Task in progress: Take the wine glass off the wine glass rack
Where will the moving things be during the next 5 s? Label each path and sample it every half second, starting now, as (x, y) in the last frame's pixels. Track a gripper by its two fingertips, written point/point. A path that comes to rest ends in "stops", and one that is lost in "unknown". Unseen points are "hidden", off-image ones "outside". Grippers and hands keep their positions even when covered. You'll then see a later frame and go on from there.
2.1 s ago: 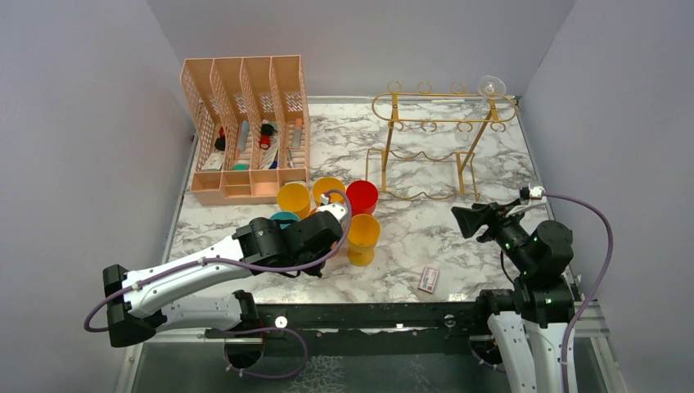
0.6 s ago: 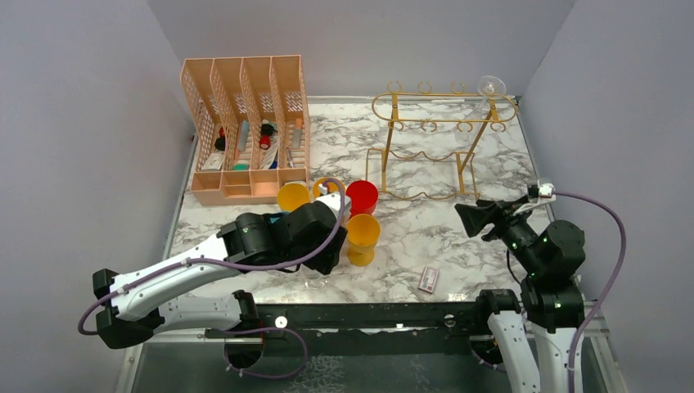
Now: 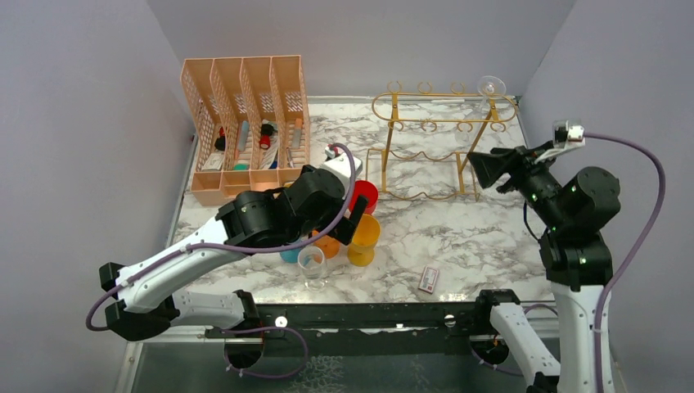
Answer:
robot's left gripper: (323, 201)/(356, 221) (293, 160)/(329, 173) (256, 155)/(292, 159) (246, 157)/(283, 161) (248, 164)/(284, 168) (249, 171)/(285, 173) (250, 173)/(286, 175) (251, 174)/(287, 176) (252, 175)/(288, 177) stops
robot's right gripper: (472, 150)/(493, 147) (488, 103)/(512, 106) (492, 75)/(515, 83) (493, 79)/(510, 88) (498, 81)/(514, 90) (495, 87)/(504, 92) (492, 87)/(500, 91) (491, 84)/(496, 88) stops

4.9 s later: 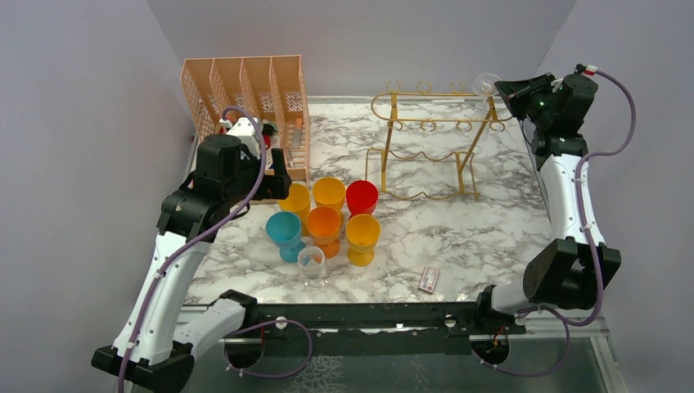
clear wine glass: (479, 100) (481, 96) (481, 90) (490, 87) (504, 84) (517, 94) (515, 143) (475, 198) (438, 222) (432, 227) (427, 227)
robot's left gripper: (255, 177)/(290, 179) (256, 178)/(291, 180) (258, 179)/(293, 182) (258, 182)/(293, 184) (259, 182)/(293, 184) (264, 181)/(297, 185) (270, 167)/(302, 174) (300, 169)/(324, 175) (350, 191)/(369, 197) (401, 199)/(417, 208) (422, 208)/(428, 211)
robot's right gripper: (496, 84)/(497, 85) (500, 80)/(500, 81) (501, 75)/(501, 75) (502, 69)/(502, 70) (511, 66)/(511, 67) (541, 68)/(542, 69) (547, 125)/(548, 125) (491, 185)/(491, 185) (449, 208)/(449, 208) (441, 209)/(441, 209) (434, 208)/(434, 208)

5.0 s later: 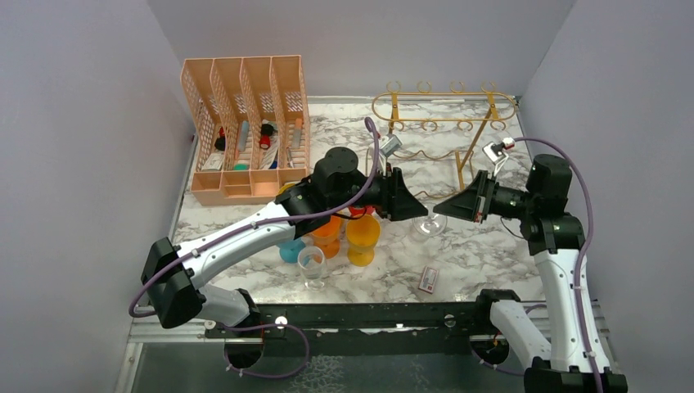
clear wine glass: (427, 227) (426, 225) (425, 225) (425, 228) (424, 231) (423, 234) (420, 236) (418, 236) (415, 235) (411, 235) (404, 227)
robot's left gripper: (422, 207)/(428, 211) (423, 214)/(424, 214) (423, 216)/(423, 216) (423, 223)/(424, 223) (426, 226)/(427, 226) (423, 217)/(436, 229) (406, 193)/(423, 204) (395, 186)/(410, 194) (398, 190)/(405, 199) (401, 205)/(400, 215) (390, 203)/(390, 204)
robot's right gripper: (434, 208)/(434, 208) (429, 204)/(429, 204) (427, 228)/(432, 227) (426, 235)/(426, 234) (425, 237)/(425, 237) (426, 246)/(426, 246) (430, 274)/(430, 273) (435, 295)/(435, 293) (435, 291)/(434, 290) (435, 291)/(435, 289) (430, 278)/(429, 275)

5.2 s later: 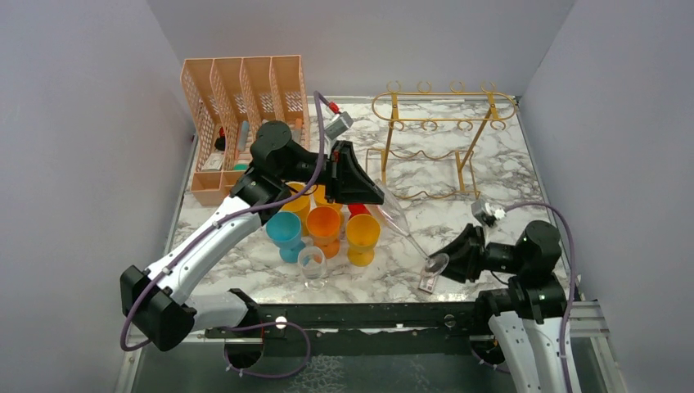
clear wine glass: (401, 224) (407, 213) (408, 213) (405, 220) (408, 245) (412, 277) hidden (374, 284) (366, 282) (358, 279) (355, 275)
robot's left gripper: (386, 200)/(386, 201) (388, 204)/(388, 206) (388, 207)/(388, 208) (385, 209)/(385, 211) (384, 222)/(385, 224) (398, 266)/(399, 268) (394, 276)/(396, 278) (388, 274)/(390, 276) (375, 268)/(377, 270) (365, 270)/(367, 271) (368, 267)/(370, 269)
robot's right gripper: (426, 263)/(426, 257) (429, 239)/(436, 236) (435, 235)/(444, 235) (440, 233)/(449, 234) (446, 229)/(456, 232) (457, 227)/(467, 235) stops

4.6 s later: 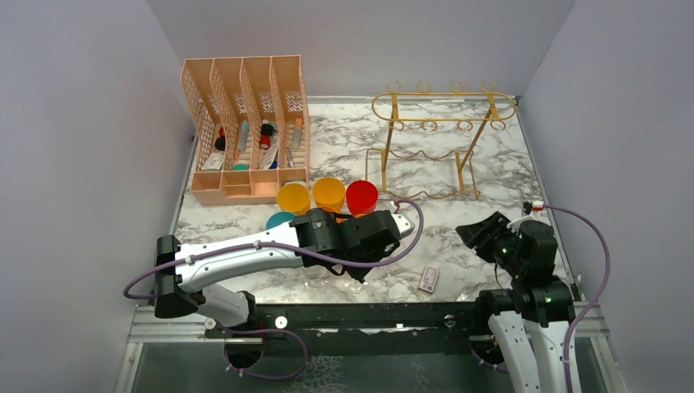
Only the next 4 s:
robot's left gripper: (366, 269)/(367, 271) (368, 265)/(369, 267) (367, 264)/(369, 265) (367, 263)/(368, 265) (364, 266)/(369, 272) (354, 235)/(377, 257) (322, 186)/(356, 203) (230, 161)/(268, 155) (217, 166)/(255, 157)
robot's right gripper: (459, 227)/(469, 235) (459, 227)/(469, 235) (459, 227)/(469, 235) (459, 227)/(469, 235) (459, 227)/(469, 235) (459, 227)/(469, 235) (442, 226)/(452, 220) (447, 195)/(464, 180) (484, 136)/(521, 134)

